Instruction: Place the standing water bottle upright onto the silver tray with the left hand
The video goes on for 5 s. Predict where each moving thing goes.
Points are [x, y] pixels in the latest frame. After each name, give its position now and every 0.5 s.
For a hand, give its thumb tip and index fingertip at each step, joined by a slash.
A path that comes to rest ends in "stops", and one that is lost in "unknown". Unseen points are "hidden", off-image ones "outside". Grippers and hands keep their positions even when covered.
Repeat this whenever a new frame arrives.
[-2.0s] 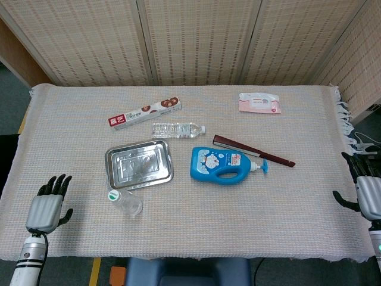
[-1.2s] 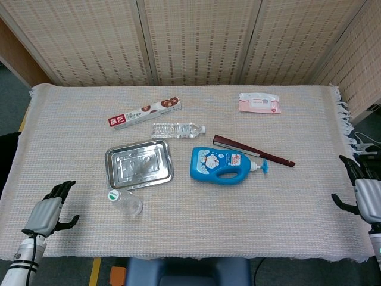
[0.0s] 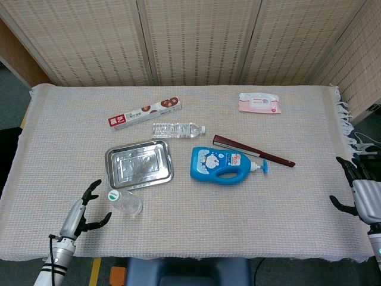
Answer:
clear water bottle with green and white cap: [126, 202] [126, 202] [126, 202] [129, 201] [126, 202] [103, 190] [78, 178] [92, 167] [62, 164] [84, 166] [88, 166]
left robot hand: [111, 213]/[101, 180] [121, 211]/[110, 179] [129, 217]/[121, 185] [136, 210]/[126, 179] [131, 203]/[129, 189] [113, 192]/[112, 180] [92, 177]/[90, 165] [92, 161]/[93, 153] [77, 160]/[74, 149] [88, 160]/[87, 152] [89, 159]/[89, 151]

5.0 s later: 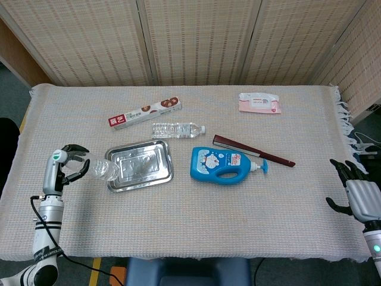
clear water bottle with green and white cap: [88, 166] [80, 147] [89, 163] [82, 162] [102, 158] [122, 157] [125, 161] stops
left robot hand: [89, 159]/[89, 151] [87, 142]/[85, 132] [96, 159]/[93, 148] [90, 159]/[88, 148] [109, 154]/[107, 145] [127, 151]/[124, 142] [129, 154]/[125, 142] [130, 156]/[119, 129] [129, 158]/[120, 130] [130, 158]/[122, 128] [126, 153]/[117, 122]

